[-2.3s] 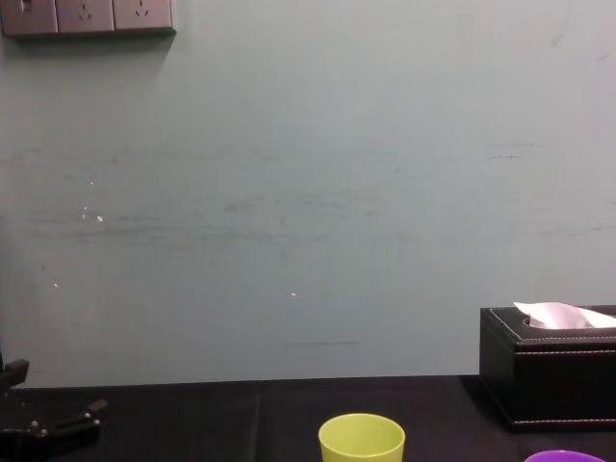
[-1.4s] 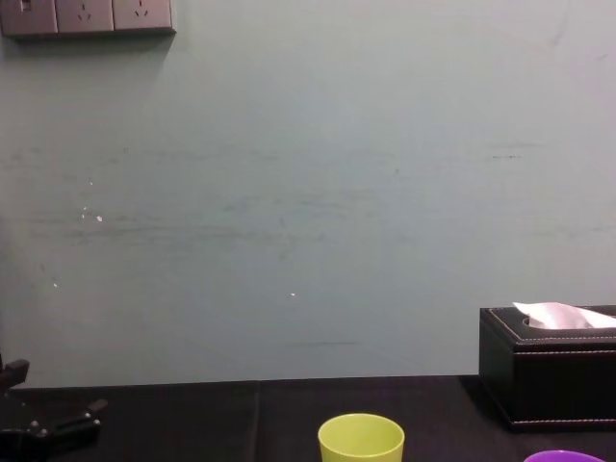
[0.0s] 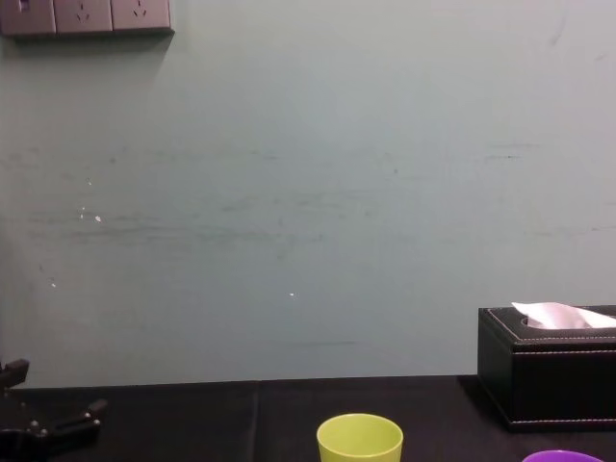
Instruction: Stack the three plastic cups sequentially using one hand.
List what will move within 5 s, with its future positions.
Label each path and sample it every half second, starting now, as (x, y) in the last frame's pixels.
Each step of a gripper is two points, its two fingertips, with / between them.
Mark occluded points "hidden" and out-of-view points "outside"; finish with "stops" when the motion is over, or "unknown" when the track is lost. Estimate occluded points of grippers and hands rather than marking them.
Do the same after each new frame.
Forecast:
purple plastic cup: (563, 459) (563, 459) (559, 458) (558, 458) (576, 439) (535, 385) (471, 321) (409, 334) (381, 352) (369, 358) (364, 365)
right gripper: outside outside outside outside (567, 449)/(606, 412) (515, 395)/(558, 360) (444, 320)/(492, 289) (381, 335)/(432, 301) (352, 352)/(404, 317) (341, 358)/(393, 324) (336, 365)/(387, 330)

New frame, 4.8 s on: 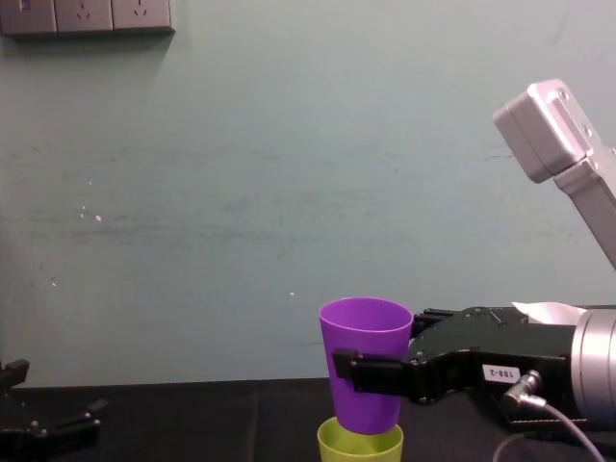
purple plastic cup: (366, 363) (362, 368) (358, 375) (356, 379) (354, 382) (352, 384) (353, 385) (360, 435) (362, 448) stops
right gripper: (338, 363)/(389, 328) (334, 368)/(385, 334) (330, 374)/(381, 339) (327, 378)/(379, 343) (326, 381)/(378, 346) (324, 383)/(376, 347) (324, 385)/(378, 347) (320, 389)/(384, 345) (331, 356)/(398, 316) (347, 315)/(415, 280) (469, 363)/(530, 318)

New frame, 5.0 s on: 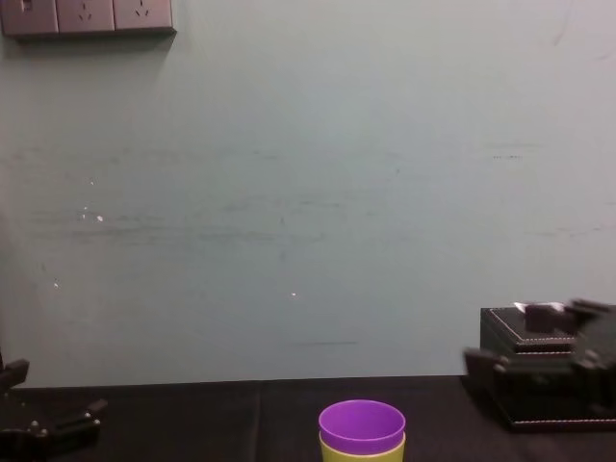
right gripper: (469, 363)/(530, 318) (613, 409)/(614, 358) outside outside outside outside outside outside outside outside outside

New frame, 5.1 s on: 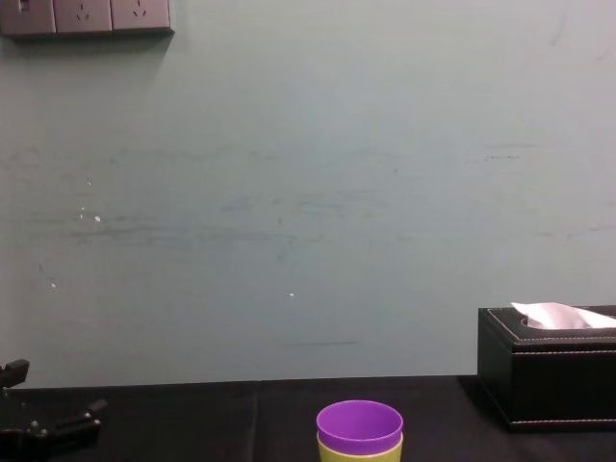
blue plastic cup: hidden hidden hidden hidden (390, 335) (372, 345) (362, 355) (360, 365) (361, 379) (360, 404) (361, 430)
right gripper: outside outside outside outside (370, 335)/(416, 301) (351, 345)/(397, 312) (341, 355)/(387, 321) (338, 364)/(385, 331) (339, 378)/(386, 344) (337, 386)/(389, 348) (334, 388)/(394, 345)

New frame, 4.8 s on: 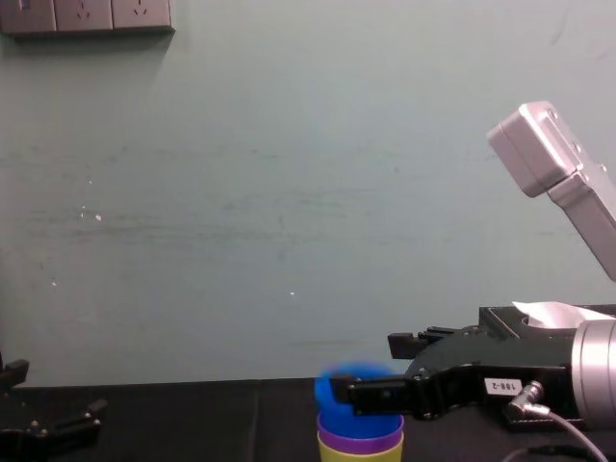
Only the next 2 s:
blue plastic cup: (360, 424) (362, 439) stops
right gripper: (335, 388)/(393, 346) (333, 389)/(396, 344) (399, 405)/(460, 356) (465, 420)/(525, 368) (531, 436)/(589, 380)

